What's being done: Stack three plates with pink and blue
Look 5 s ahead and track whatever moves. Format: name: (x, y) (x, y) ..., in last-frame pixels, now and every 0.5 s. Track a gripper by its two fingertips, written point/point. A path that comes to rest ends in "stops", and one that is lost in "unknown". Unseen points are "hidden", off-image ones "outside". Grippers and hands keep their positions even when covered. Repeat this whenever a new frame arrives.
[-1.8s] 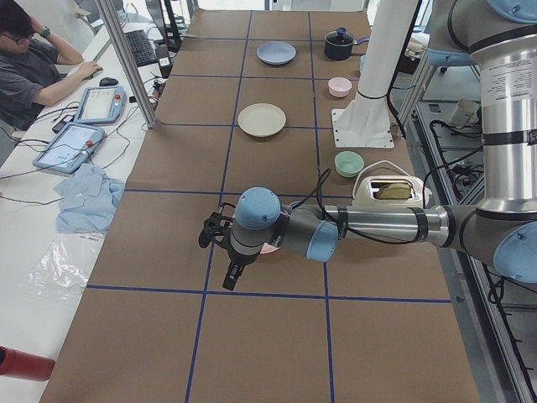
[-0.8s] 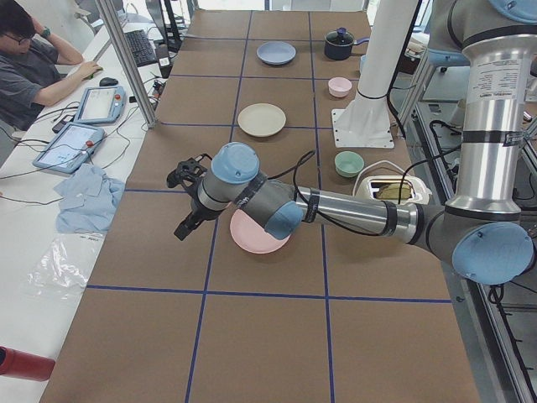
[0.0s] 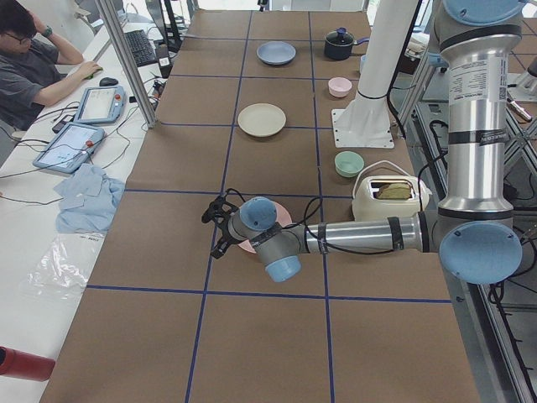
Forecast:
pink plate: (261, 228) (261, 228) (262, 223) (263, 217) (264, 212) (262, 179) (259, 143) (256, 113) (259, 116) stops
robot's left gripper: (215, 249)/(231, 228) (238, 255)/(248, 234) (250, 255)/(256, 239) (255, 249)/(256, 248) (253, 235)/(254, 234) (239, 188)/(240, 187) (243, 138)/(243, 137) (252, 125)/(252, 124) (257, 127)/(257, 126) (257, 129)/(257, 128) (255, 132)/(256, 122)

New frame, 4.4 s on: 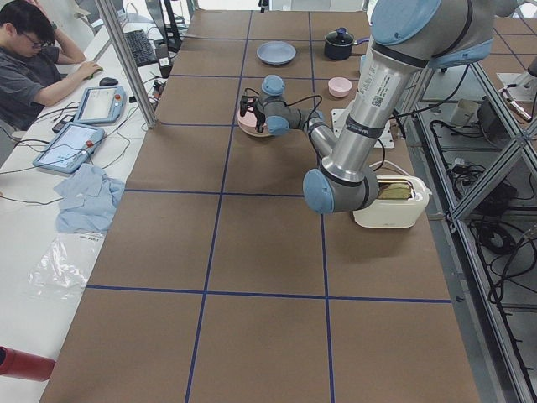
blue plate: (276, 53) (276, 53) (276, 53) (276, 53) (276, 53) (276, 53) (275, 54) (269, 57) (263, 63) (255, 76) (251, 84)
robot's left gripper: (257, 129)/(257, 128) (255, 131)/(256, 124) (255, 133)/(260, 116) (240, 143)/(252, 127) (232, 151)/(246, 136) stops
robot's right gripper: (262, 13)/(260, 7) (262, 13)/(260, 7) (266, 14)/(265, 8) (277, 20)/(276, 14) (278, 35)/(278, 28) (280, 43)/(279, 38) (281, 45)/(280, 42) (274, 46)/(274, 45) (258, 49)/(258, 49) (248, 63)/(248, 63) (260, 81)/(260, 81)

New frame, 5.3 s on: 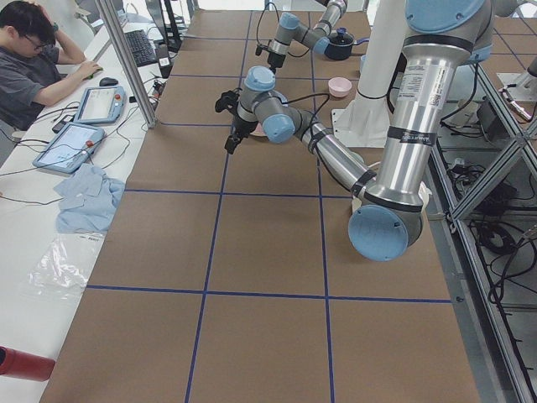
robot's left gripper: (230, 152)/(244, 138) (230, 152)/(244, 138) (230, 154)/(245, 139) (224, 168)/(239, 153) (217, 218)/(238, 203) (237, 281)/(253, 256) (259, 298)/(268, 268) (248, 290)/(258, 261) (241, 287)/(253, 258) stops
robot's right gripper: (265, 91)/(265, 91) (264, 97)/(264, 97) (252, 94)/(255, 88) (240, 56)/(241, 46) (245, 16)/(242, 7) (267, 8)/(264, 1) (274, 8)/(272, 0) stops

